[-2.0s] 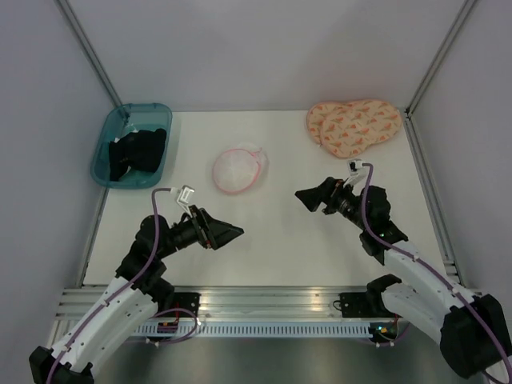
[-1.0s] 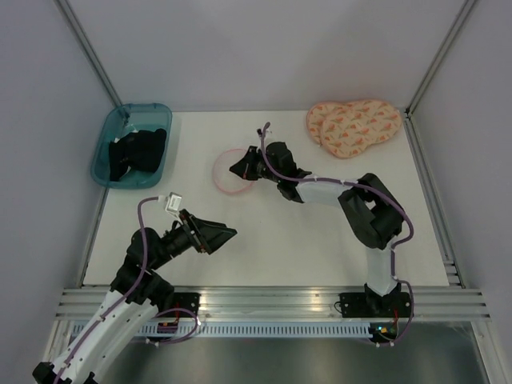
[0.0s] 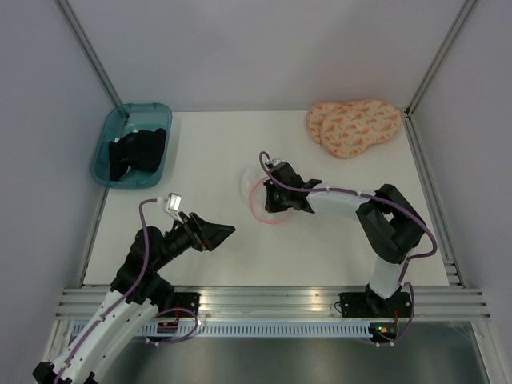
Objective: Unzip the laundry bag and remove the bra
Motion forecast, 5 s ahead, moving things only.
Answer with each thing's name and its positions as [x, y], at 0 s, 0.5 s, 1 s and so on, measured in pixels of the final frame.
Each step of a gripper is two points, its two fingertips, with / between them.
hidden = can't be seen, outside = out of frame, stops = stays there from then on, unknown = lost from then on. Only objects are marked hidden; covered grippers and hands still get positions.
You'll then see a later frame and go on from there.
white mesh laundry bag with pink zipper: [266, 196] [288, 214] [296, 219] [293, 218] [294, 216] [300, 216] [303, 225] [307, 257] [272, 232] [253, 228] [253, 230]
robot's left gripper: [222, 225]/[234, 226] [235, 208]/[252, 208] [271, 200]/[281, 213] [277, 208]/[287, 223] [284, 202]/[296, 219] [291, 211]/[296, 218] [289, 219]/[289, 219] [296, 258]/[296, 258] [258, 234]/[258, 234] [243, 222]/[243, 222] [243, 219]/[243, 219]
robot's right gripper: [268, 208]/[268, 208] [281, 229]/[288, 225] [307, 199]/[323, 199] [312, 205]/[327, 207] [312, 208]/[327, 209] [316, 211]/[328, 212] [318, 211]/[328, 212] [319, 211]/[329, 212] [300, 220]/[310, 220] [289, 235]/[293, 238] [275, 234]/[280, 237]

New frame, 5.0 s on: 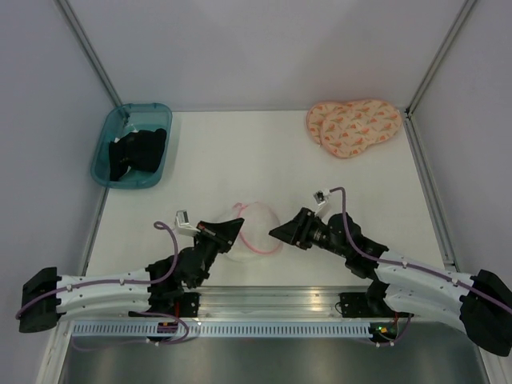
white mesh laundry bag with pink zipper: [253, 230] [254, 231] [252, 226] [260, 245] [281, 238] [289, 235] [295, 238] [296, 239] [284, 233] [262, 226] [248, 230]
robot's left gripper: [242, 218]/[242, 218] [225, 217]/[226, 216] [219, 222]/[219, 222] [218, 221]/[221, 220] [244, 232]/[260, 233] [263, 235]/[278, 231] [274, 214]/[279, 200] [283, 221]/[286, 208] [287, 214]/[288, 213] [262, 208]/[262, 207] [247, 226]/[248, 226]
robot's right gripper: [269, 233]/[277, 235] [242, 248]/[259, 240] [268, 237]/[268, 237] [286, 241]/[286, 241] [310, 227]/[310, 227] [323, 223]/[323, 223] [324, 224]/[324, 224] [322, 226]/[322, 226] [322, 227]/[322, 227] [297, 232]/[321, 225] [258, 245]/[271, 239]

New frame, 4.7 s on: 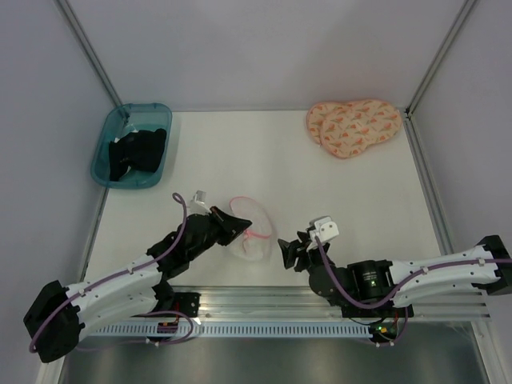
white mesh laundry bag with pink zipper: [250, 229] [246, 231] [245, 231] [245, 231] [245, 231] [248, 232] [257, 232] [269, 226] [273, 222] stops
robot's left gripper: [249, 222]/[250, 221] [245, 224]/[245, 223] [243, 224]/[243, 224] [244, 224]/[244, 224] [245, 225]/[246, 224] [243, 226]/[243, 225] [245, 229]/[245, 229] [260, 208]/[261, 207] [250, 206]/[266, 202] [271, 230]/[275, 228] [269, 226]/[269, 226]
robot's right gripper: [279, 239]/[296, 232] [253, 237]/[262, 233] [241, 241]/[248, 238] [243, 241]/[247, 239] [246, 239]/[246, 239] [258, 240]/[258, 240] [282, 240]/[282, 240] [297, 234]/[297, 234] [286, 239]/[286, 239] [270, 244]/[270, 244] [273, 250]/[273, 250]

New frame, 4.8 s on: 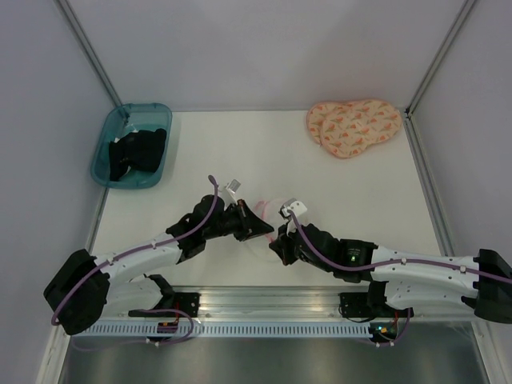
white mesh laundry bag with pink zipper: [273, 227] [276, 220] [279, 213] [270, 215] [264, 220] [262, 223] [262, 228] [262, 229] [266, 228] [273, 217] [279, 212]
robot's left gripper: [273, 228]/[273, 228] [266, 223]/[266, 223] [277, 212]/[277, 212] [259, 206]/[275, 200] [235, 224]/[251, 215] [230, 248]/[244, 235] [241, 242]/[249, 228] [248, 234]/[248, 234] [253, 231]/[253, 231] [265, 222]/[265, 222] [276, 220]/[276, 220]
robot's right gripper: [270, 245]/[270, 245] [289, 249]/[289, 249] [309, 228]/[309, 228] [289, 234]/[289, 234] [275, 241]/[275, 241] [271, 244]/[271, 244] [258, 256]/[258, 256] [261, 254]/[261, 254] [293, 247]/[293, 247] [305, 217]/[305, 217] [312, 209]/[312, 209]

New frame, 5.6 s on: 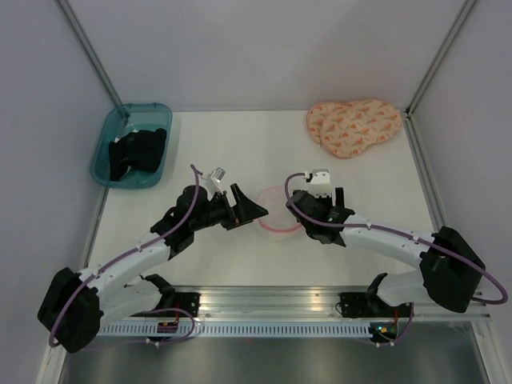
white bra: hidden hidden hidden hidden hidden [271, 218] [268, 221] [265, 224] [263, 225] stops
robot's left gripper: [253, 218]/[266, 211] [240, 229]/[251, 226] [244, 220]/[256, 218] [255, 213]/[255, 213] [254, 210]/[254, 210] [245, 222]/[245, 222] [243, 224]/[243, 224] [241, 227]/[241, 227] [238, 234]/[238, 234] stops
robot's right gripper: [308, 207]/[336, 206] [293, 203]/[321, 199] [283, 210]/[309, 203] [266, 207]/[292, 198] [262, 206]/[290, 199] [322, 199]/[352, 203] [287, 216]/[314, 211] [273, 226]/[293, 221] [276, 221]/[298, 221] [266, 234]/[283, 236] [277, 230]/[293, 236]

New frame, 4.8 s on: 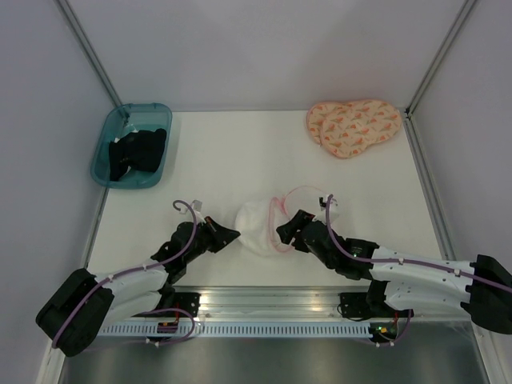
white mesh laundry bag with pink zipper: [282, 221] [282, 221] [282, 220] [279, 223] [277, 223] [292, 206] [293, 215] [292, 228] [281, 248] [278, 253] [296, 272]
white bra: [261, 227] [260, 227] [264, 224] [270, 218] [282, 197] [291, 175] [290, 181] [287, 196] [277, 210] [271, 217] [267, 226]
robot's left gripper: [239, 232]/[239, 232] [239, 232]/[239, 232] [235, 236]/[243, 230] [233, 238]/[243, 230] [234, 238]/[242, 232] [237, 236]/[241, 234] [236, 222]/[244, 218] [234, 210]/[245, 205] [244, 201]/[253, 204] [256, 208]/[262, 226] [262, 221]/[263, 226]
robot's right gripper: [278, 229]/[294, 233] [274, 234]/[286, 238] [277, 232]/[277, 232] [278, 227]/[278, 227] [294, 197]/[294, 197] [305, 174]/[305, 174] [306, 180]/[306, 180] [304, 191]/[304, 191] [296, 202]/[296, 202] [290, 209]/[290, 209] [281, 214]/[281, 214]

